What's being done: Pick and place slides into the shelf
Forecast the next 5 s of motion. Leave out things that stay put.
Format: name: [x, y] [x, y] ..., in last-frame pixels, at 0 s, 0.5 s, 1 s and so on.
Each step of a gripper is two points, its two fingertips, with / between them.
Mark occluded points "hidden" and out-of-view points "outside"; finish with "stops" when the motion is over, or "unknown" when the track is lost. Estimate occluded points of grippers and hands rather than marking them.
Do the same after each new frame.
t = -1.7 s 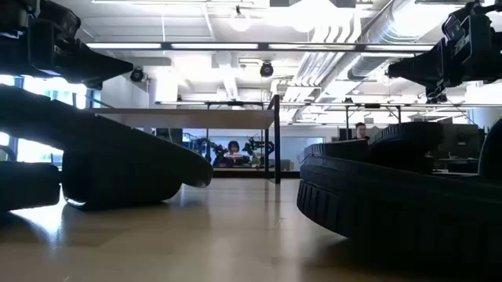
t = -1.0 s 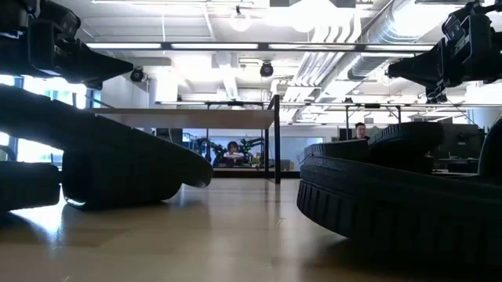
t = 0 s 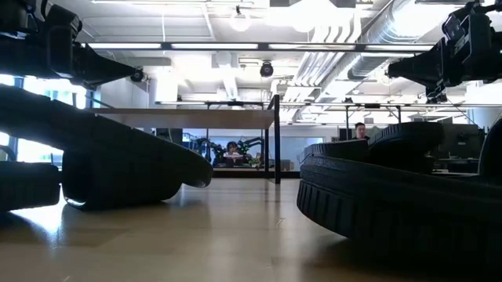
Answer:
black slide sandal: hidden hidden hidden hidden hidden hidden hidden hidden hidden [490, 89] [479, 73]
black slide sandal: [420, 202] [420, 202] [420, 202] [420, 202] [420, 202] [420, 202] [420, 202] [420, 202] [418, 202] [402, 201] [398, 201]
robot's left gripper: [133, 58]/[133, 58] outside outside outside outside outside outside outside outside outside outside
robot's right gripper: [388, 68]/[388, 68] [396, 22]/[396, 22] outside outside outside outside outside outside outside outside outside

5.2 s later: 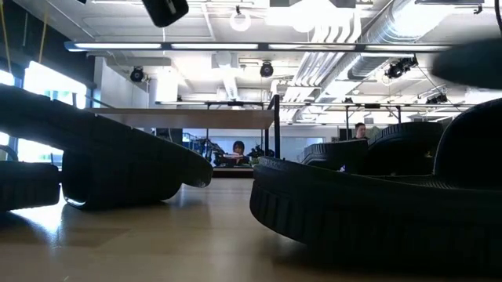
black slide sandal: [473, 64] hidden hidden hidden [253, 1] [248, 1] [242, 3] [239, 3] [238, 4] [225, 5] [198, 14]
robot's left gripper: outside outside outside outside outside outside [236, 2]/outside outside outside outside [176, 9]/[178, 3]

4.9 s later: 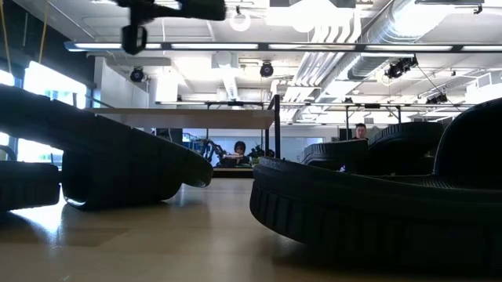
black slide sandal: [202, 8] [185, 37] [182, 66] [180, 90] [181, 92] [178, 95] [175, 98] stops
robot's left gripper: [189, 1]/outside [159, 28]/[161, 23] [149, 58]/[152, 54] [153, 76]/[156, 72] [158, 74]/[161, 70] [155, 80]/[161, 73] [151, 82]/[164, 65] [136, 66]/[150, 47] [111, 24]/outside [119, 8]/outside [127, 13]/outside

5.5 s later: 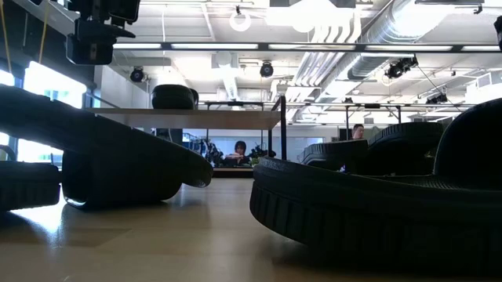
black slide sandal: [398, 201] [398, 201] [381, 203] [366, 204] [362, 205] [356, 198] [357, 69] [325, 27] [284, 13] [256, 7] [253, 11]
robot's left gripper: [132, 18]/outside [134, 18]/outside [138, 13]/outside [137, 13]/outside [137, 12]/outside [137, 13]/outside [129, 0]/outside outside outside [192, 11]/outside [205, 26]/outside

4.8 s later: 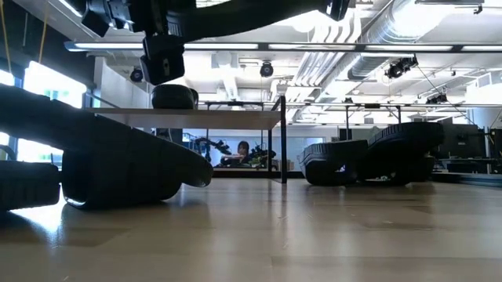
black slide sandal: [253, 11] [253, 10] [255, 6] [251, 3] [243, 2] [241, 1] [241, 1] [240, 1] [242, 0] [244, 0] [243, 22]
robot's left gripper: [200, 21]/outside [205, 16]/[205, 6] [214, 14]/[214, 5] outside outside outside outside outside outside outside outside
robot's right gripper: outside outside outside outside outside/[313, 15] outside/[257, 6] outside/[255, 4] outside/[256, 8] outside/[255, 3] outside/[257, 1] [273, 4]/[273, 9]

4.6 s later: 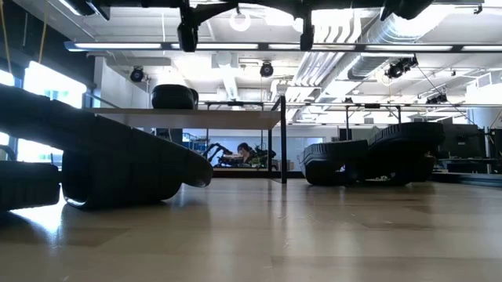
black slide sandal: [245, 0] [242, 27] [240, 54] [238, 81] [241, 87] [247, 93] [250, 96] [252, 97] stops
robot's left gripper: outside outside outside outside outside outside outside [178, 9]/[181, 1] [164, 36]/[166, 38] [165, 64]/[166, 70] [164, 77]/[166, 81]
robot's right gripper: outside [272, 13]/[273, 18] [260, 48]/[261, 52] [253, 72]/[254, 76] [255, 79]/[258, 86] [260, 88]/[265, 99] [261, 93]/[267, 105] [267, 88]/[274, 100] [277, 75]/[285, 88] outside/[294, 19] outside/[298, 11]

